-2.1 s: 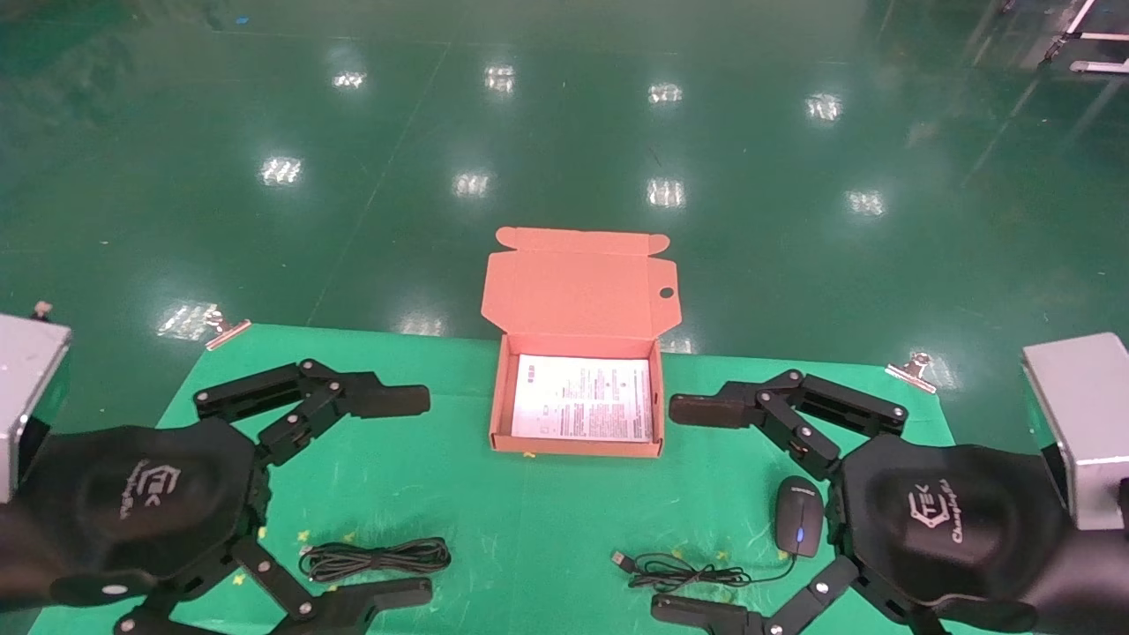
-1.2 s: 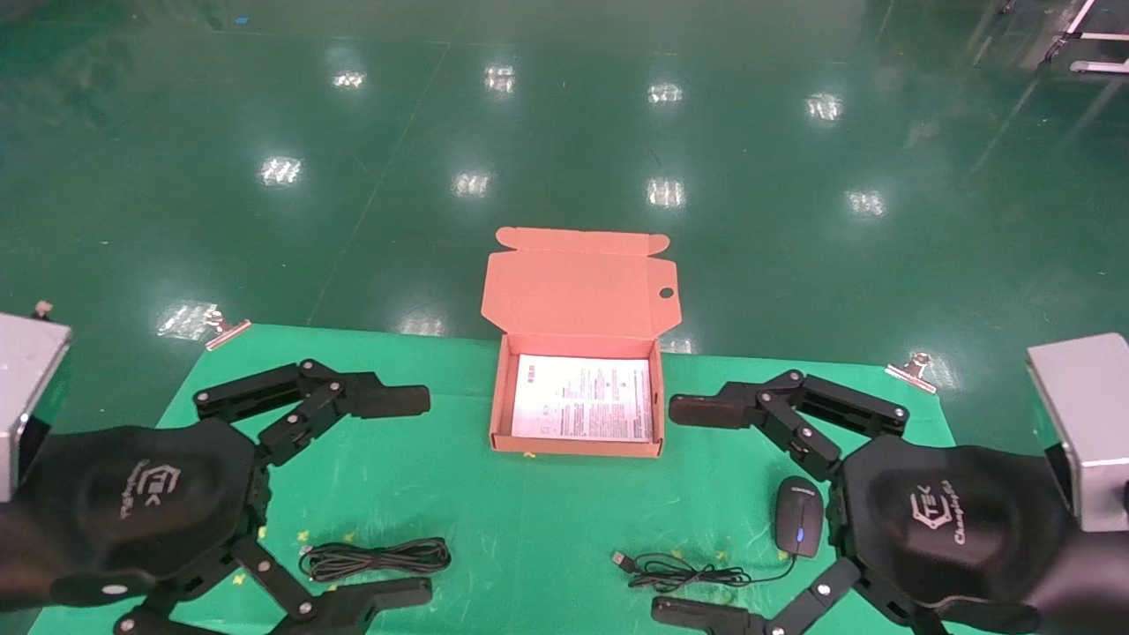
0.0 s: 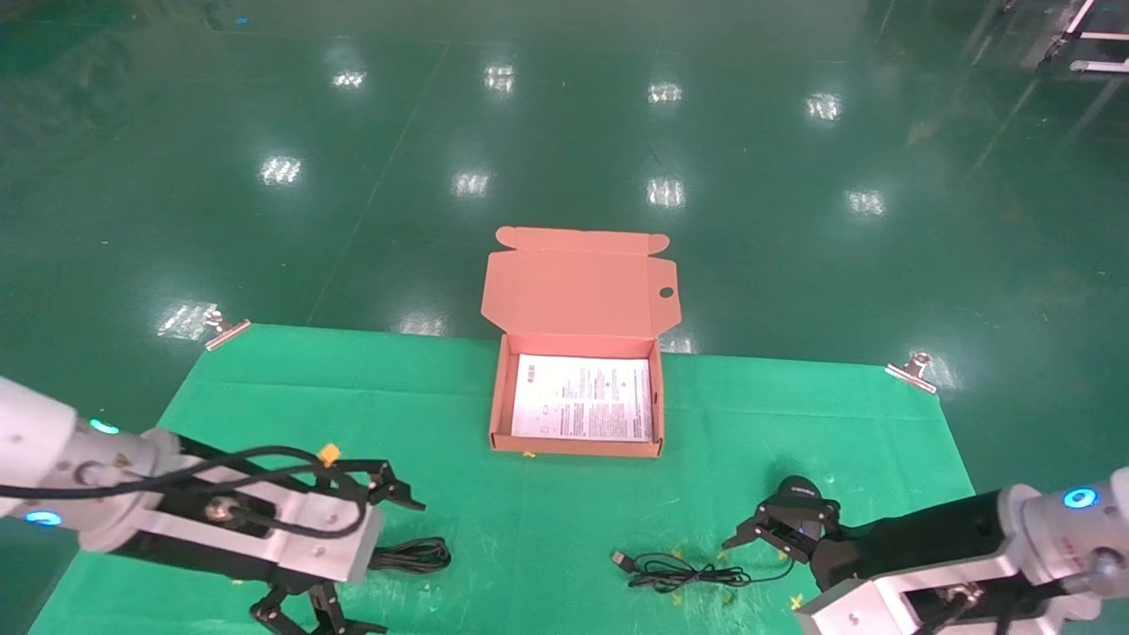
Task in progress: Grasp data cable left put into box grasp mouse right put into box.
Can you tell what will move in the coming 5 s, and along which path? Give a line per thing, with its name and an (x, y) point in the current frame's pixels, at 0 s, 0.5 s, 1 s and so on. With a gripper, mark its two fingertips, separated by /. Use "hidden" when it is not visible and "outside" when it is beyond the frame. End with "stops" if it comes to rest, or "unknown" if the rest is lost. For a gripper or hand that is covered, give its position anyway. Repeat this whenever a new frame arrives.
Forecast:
black coiled data cable: (376, 557) (376, 557) (376, 557) (376, 557) (376, 557) (376, 557) (377, 558) (379, 558) (379, 501) (382, 361) (388, 242)
black wired mouse: (797, 517) (797, 517) (797, 517) (797, 517) (797, 517) (797, 517) (797, 517) (797, 515) (782, 463) (743, 336) (697, 235)
robot's left gripper: outside/(428, 571) outside/(402, 571) outside/(395, 561) outside/(388, 568) outside/(384, 574) outside/(385, 577) (383, 631)/(387, 590) (386, 618)/(388, 604) (387, 582)/(388, 573) (375, 436)/(376, 427) (401, 288)/(401, 280)
robot's right gripper: outside/(768, 621) outside/(780, 616) outside/(771, 610) outside/(752, 608) outside/(752, 601) outside/(753, 601) outside/(754, 615) outside/(758, 631) (773, 598)/(772, 591) (768, 392)/(768, 386) (670, 224)/(671, 218)

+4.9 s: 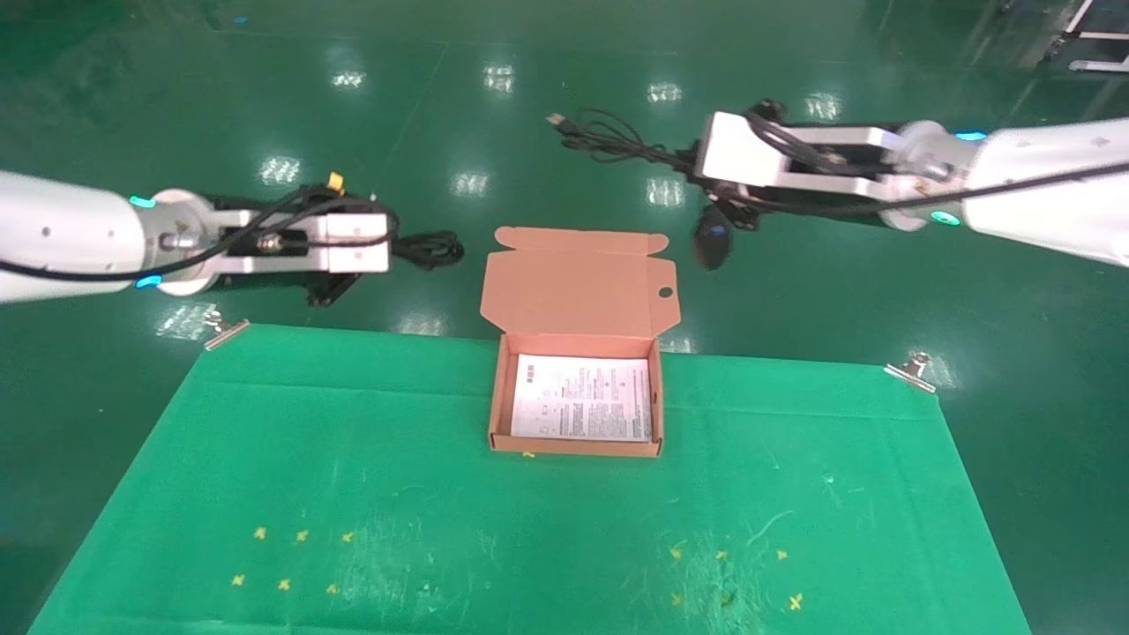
black coiled data cable: (385, 249) (401, 213) (409, 195) (383, 244) (356, 293) (345, 299) (342, 300) (388, 309) (445, 320) (522, 342) (570, 370)
black wired mouse: (713, 235) (632, 239) (568, 248) (567, 280) (566, 312) (544, 373) (551, 404) (557, 413) (562, 417) stops
robot's left gripper: (394, 310)/(394, 301) (420, 242)/(420, 234) (424, 241)/(423, 233) (405, 291)/(405, 283) (367, 335)/(367, 328) (352, 345)/(352, 337) (352, 345)/(352, 338) (357, 346)/(358, 339) (429, 361)/(430, 354) (531, 377)/(532, 370) (587, 402)/(588, 395)
robot's right gripper: (693, 242)/(695, 236) (596, 192)/(596, 186) (581, 196)/(581, 190) (570, 243)/(571, 237) (553, 306)/(553, 300) (538, 359)/(539, 353) (575, 399)/(576, 394) (600, 416)/(601, 410) (632, 399)/(636, 385) (710, 364)/(723, 326) (765, 371)/(787, 314)

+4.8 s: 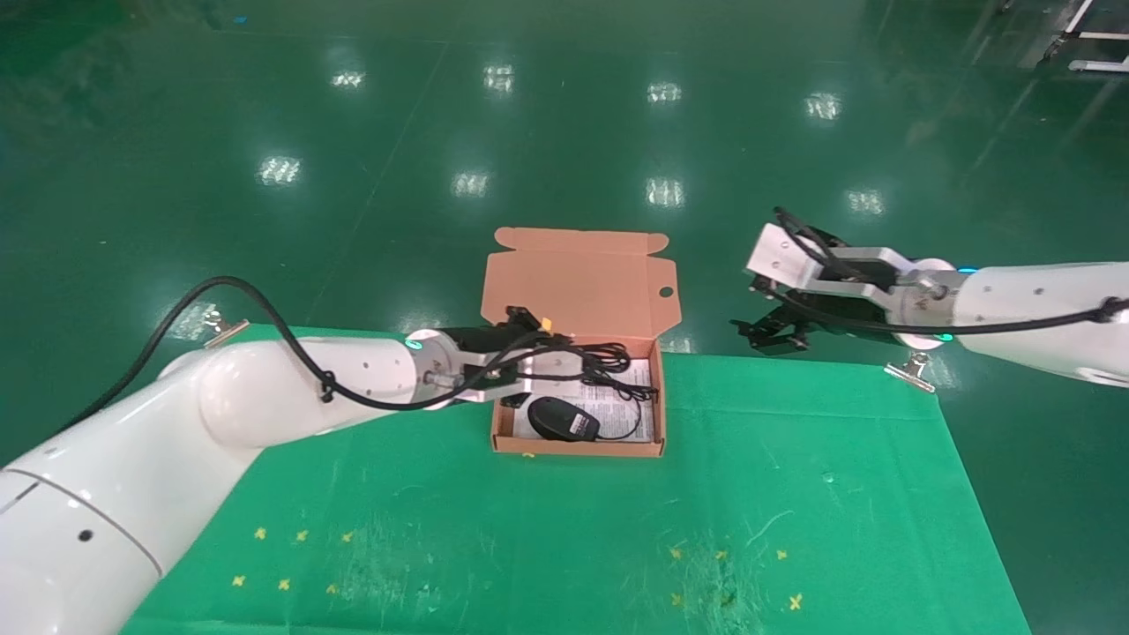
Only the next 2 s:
black coiled data cable: (563, 363) (580, 379) (582, 387) stops
robot's left gripper: (570, 393)/(571, 386) (594, 409)/(595, 402) (587, 402)/(589, 390) (562, 331)/(562, 296) (563, 379)/(549, 321)
robot's right gripper: (748, 366)/(768, 315) (778, 375)/(802, 313) (777, 363)/(802, 300) (789, 310)/(813, 242) (744, 381)/(770, 315)

